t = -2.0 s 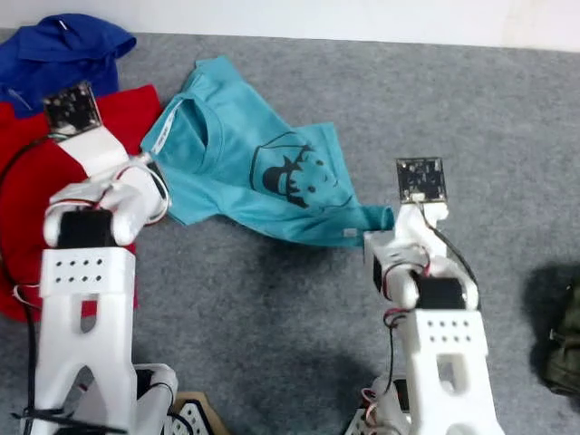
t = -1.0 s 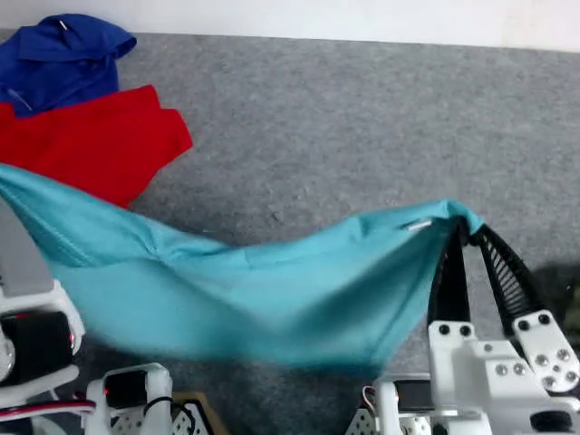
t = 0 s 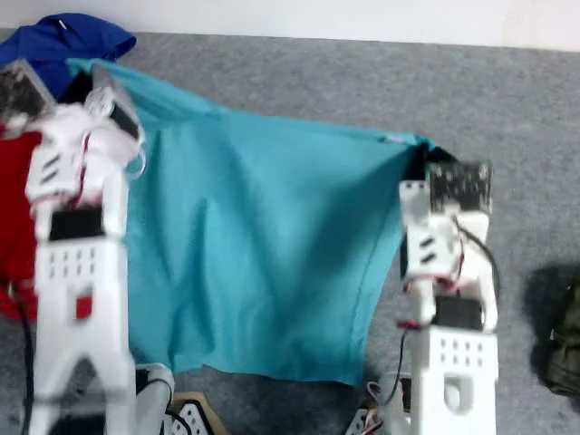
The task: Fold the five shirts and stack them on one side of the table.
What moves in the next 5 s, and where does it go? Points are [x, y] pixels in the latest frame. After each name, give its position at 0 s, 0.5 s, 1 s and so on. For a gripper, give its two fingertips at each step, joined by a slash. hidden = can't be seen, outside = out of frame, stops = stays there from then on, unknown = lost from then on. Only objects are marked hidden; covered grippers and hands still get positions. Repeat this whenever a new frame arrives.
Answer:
teal printed T-shirt: [243, 231] [251, 164] [249, 161] [244, 189] [248, 197] [251, 204] [253, 208] stops
left gripper: [87, 70]/[96, 64] [122, 5]/[131, 3] [141, 41]/[149, 40] [147, 126]/[153, 123] [152, 186]/[158, 184] [157, 246]/[162, 246] [161, 280]/[167, 280] [159, 266]/[196, 261] [131, 271]/[174, 263] [135, 276]/[174, 268] [148, 277]/[185, 272]
right gripper: [422, 146]/[430, 149] [428, 74]/[437, 76] [417, 82]/[424, 84] [399, 145]/[406, 146] [394, 182]/[401, 183] [389, 219]/[395, 220] [385, 237]/[391, 238] [381, 244]/[395, 245] [324, 258]/[338, 252] [300, 293]/[310, 286] [290, 306]/[299, 299]

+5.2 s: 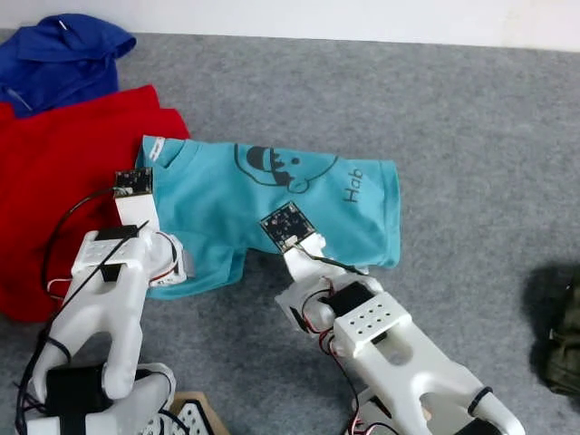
teal printed T-shirt: [255, 210] [255, 210] [255, 212] [256, 212] [256, 212] [256, 212] [256, 210] [259, 207] [263, 203] stops
left gripper: [156, 276]/[192, 273] [158, 278]/[194, 274] [159, 281]/[198, 280] [141, 288]/[186, 290] [143, 299]/[184, 305] [160, 296]/[182, 300] [172, 283]/[179, 285] [179, 249]/[185, 250] [188, 213]/[195, 214] [194, 193]/[217, 196] [189, 195]/[246, 204]

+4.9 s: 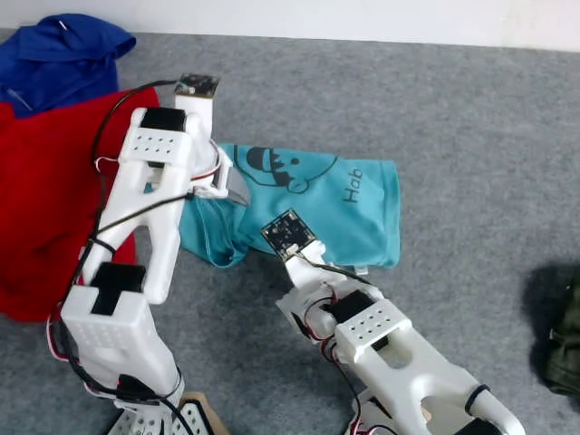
left gripper: [193, 196]/[249, 205] [173, 193]/[236, 200] [173, 199]/[210, 206] [181, 191]/[187, 192] [179, 174]/[186, 175] [170, 172]/[176, 172] [180, 178]/[186, 178] [181, 181]/[187, 182] [150, 177]/[156, 176] [141, 169]/[149, 169] [172, 202]/[217, 212]

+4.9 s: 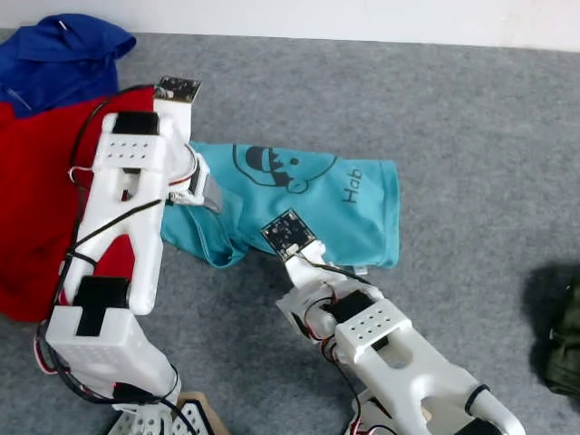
left gripper: [172, 201]/[219, 212] [172, 205]/[208, 213] [173, 208]/[195, 212] [175, 205]/[185, 208] [166, 191]/[173, 193] [160, 179]/[166, 181] [164, 173]/[178, 174] [163, 161]/[208, 159] [150, 162]/[193, 161] [147, 158]/[173, 157] [144, 154]/[153, 153]

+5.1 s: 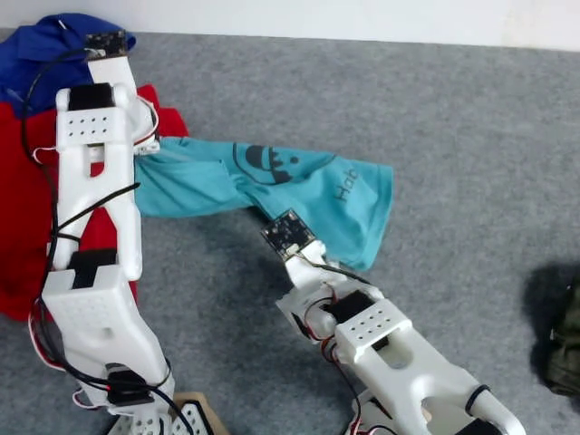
left gripper: [144, 153]/[150, 152] [148, 148]/[158, 146] [154, 142]/[171, 139] [147, 158]/[163, 156] [159, 190]/[167, 190] [171, 170]/[177, 170] [174, 176]/[180, 176] [177, 184]/[183, 184] [180, 192]/[187, 192] stops
right gripper: [291, 309]/[300, 302] [291, 309]/[300, 302] [291, 309]/[300, 302] [291, 309]/[300, 302] [291, 309]/[300, 302] [291, 309]/[300, 302] [317, 297]/[327, 292] [345, 284]/[356, 282] [373, 272]/[385, 272] [375, 260]/[386, 261] [374, 248]/[385, 251]

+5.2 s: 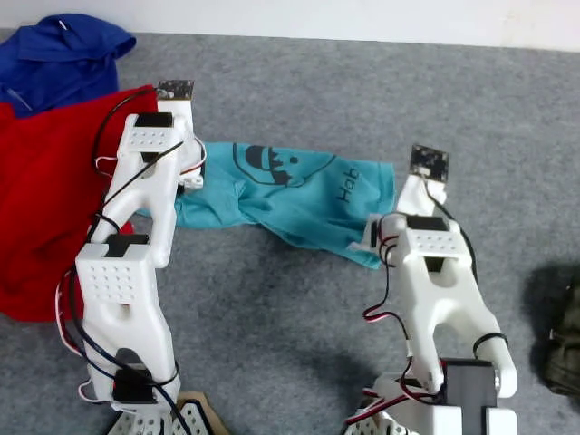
right gripper: [373, 243]/[384, 246] [384, 229]/[395, 232] [370, 237]/[382, 238] [353, 253]/[364, 252] [345, 260]/[357, 259] [352, 252]/[364, 252] [369, 247]/[381, 249] [386, 243]/[398, 245] [391, 237]/[402, 240] [388, 225]/[399, 228] [384, 198]/[395, 202]

